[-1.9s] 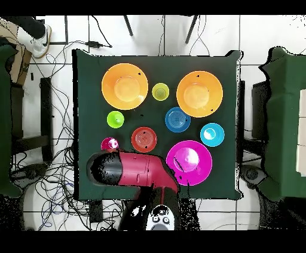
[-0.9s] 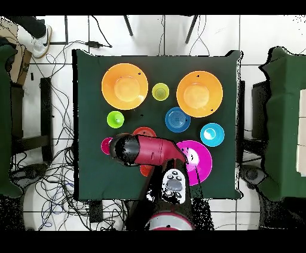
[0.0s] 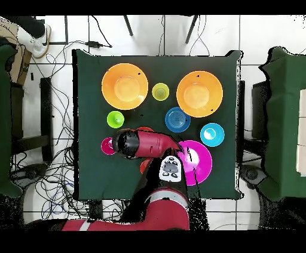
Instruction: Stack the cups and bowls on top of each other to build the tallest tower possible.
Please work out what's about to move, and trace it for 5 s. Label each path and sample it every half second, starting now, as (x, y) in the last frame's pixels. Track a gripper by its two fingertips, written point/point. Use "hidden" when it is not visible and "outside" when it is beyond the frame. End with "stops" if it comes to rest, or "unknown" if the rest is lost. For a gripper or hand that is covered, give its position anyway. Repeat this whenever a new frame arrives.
gripper: (138, 140)/(147, 142) (139, 140)/(147, 142) (142, 136)/(150, 139) (140, 136)/(149, 138) (135, 133)/(143, 136) (131, 132)/(139, 136) (131, 134)/(139, 138) (131, 136)/(139, 139) (132, 135)/(140, 138) stops

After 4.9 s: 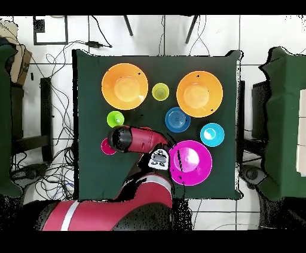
small red bowl: (144, 139) (144, 139) (144, 139) (144, 139) (144, 139) (145, 138) (146, 137) (147, 137) (148, 136) (150, 134) (152, 133)
gripper: (132, 133)/(140, 136) (133, 134)/(141, 138) (133, 133)/(141, 137) (134, 133)/(141, 136) (134, 133)/(141, 136) (135, 132)/(140, 135) (140, 128)/(140, 128) (141, 128)/(141, 128) (144, 125)/(144, 125) (148, 122)/(148, 122) (151, 120)/(151, 120)

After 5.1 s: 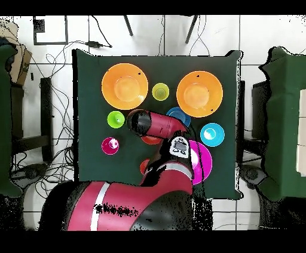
small red bowl: (153, 132) (154, 130) (156, 129) (157, 129) (162, 129) (169, 129) (175, 130) (177, 130) stops
small dark blue bowl: (178, 119) (179, 119) (180, 119) (182, 119) (185, 119) hidden hidden hidden hidden hidden (202, 117)
large orange bowl: (200, 94) (200, 94) (201, 93) (202, 92) (204, 91) (207, 88) (209, 86) stops
gripper: (151, 120)/(151, 120) (154, 118)/(154, 118) (156, 117)/(156, 117) (157, 116)/(157, 116) (159, 116)/(159, 116) (166, 117)/(166, 117) (171, 118)/(171, 118) (173, 119)/(173, 119) stops

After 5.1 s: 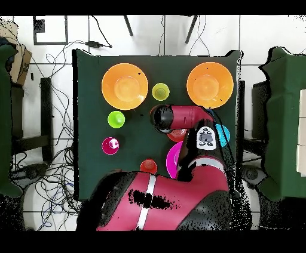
gripper: (174, 119)/(174, 119) (174, 119)/(174, 119) (173, 118)/(173, 118) (170, 118)/(170, 118) (170, 118)/(170, 118) (170, 118)/(170, 118) (170, 117)/(170, 117) (169, 116)/(169, 116) (168, 115)/(168, 115) stops

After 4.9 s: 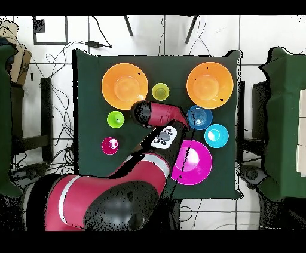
gripper: (167, 114)/(168, 115) (167, 114)/(168, 115) (167, 114)/(168, 115) (165, 114)/(165, 114) (158, 111)/(158, 111) (156, 110)/(156, 110) (152, 108)/(159, 112) (152, 108)/(158, 112) (150, 108)/(157, 112) (149, 106)/(156, 112) (147, 107)/(154, 112)

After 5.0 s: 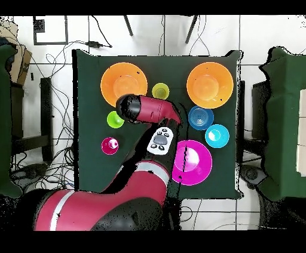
large orange bowl: (124, 85) (126, 85) (128, 82) (127, 80) (127, 79) stops
gripper: (148, 107)/(155, 112) (142, 110)/(149, 115) (139, 108)/(146, 112) (138, 107)/(145, 112) (137, 104)/(144, 109) (136, 101)/(143, 106) (136, 102)/(143, 107) (135, 105)/(142, 110) (133, 105)/(140, 110) (133, 101)/(140, 106) (136, 100)/(143, 105)

